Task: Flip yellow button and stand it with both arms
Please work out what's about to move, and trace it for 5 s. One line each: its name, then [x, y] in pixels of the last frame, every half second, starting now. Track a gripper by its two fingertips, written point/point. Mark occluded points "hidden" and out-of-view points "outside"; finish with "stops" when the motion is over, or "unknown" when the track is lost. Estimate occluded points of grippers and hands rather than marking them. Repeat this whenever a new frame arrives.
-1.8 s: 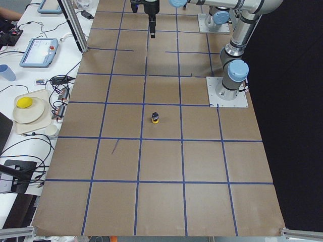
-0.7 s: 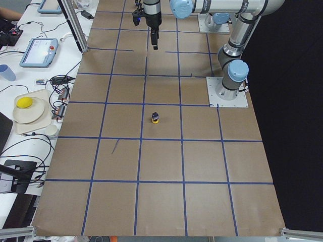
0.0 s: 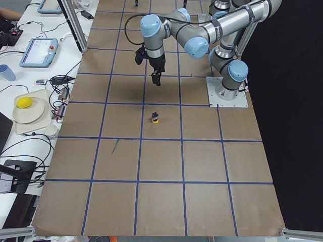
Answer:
yellow and black push button: [155, 118] [155, 118] [155, 118] [155, 118] [155, 118] [155, 118] [155, 118] hidden hidden hidden [148, 2]
robot's left gripper: [159, 86]/[163, 74] [153, 104]/[160, 92] [150, 115]/[160, 106] [149, 118]/[161, 111] [149, 119]/[161, 112] [151, 121]/[161, 114] [152, 118]/[158, 115] [149, 107]/[154, 103] [148, 78]/[152, 73] [146, 45]/[149, 39] [149, 19]/[151, 12]

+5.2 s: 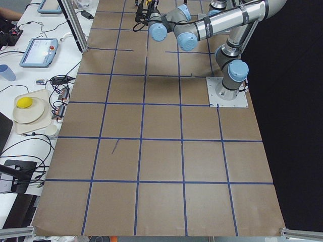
robot's left gripper: [149, 10]/[151, 3] outside outside outside outside outside outside outside outside outside [155, 9]/outside

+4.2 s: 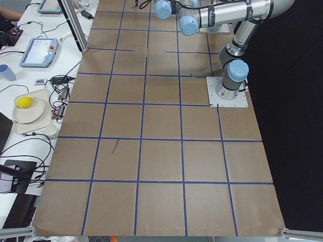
robot's left gripper: outside outside [154, 20]/[157, 4] [148, 41]/[151, 28] [149, 46]/[151, 35] [152, 38]/[152, 28] [151, 37]/[152, 28] [151, 37]/[152, 28] [151, 38]/[151, 28] [152, 41]/[151, 31] [152, 41]/[151, 31]
robot's right gripper: outside outside outside outside outside outside outside [163, 3]/[158, 3] outside outside outside

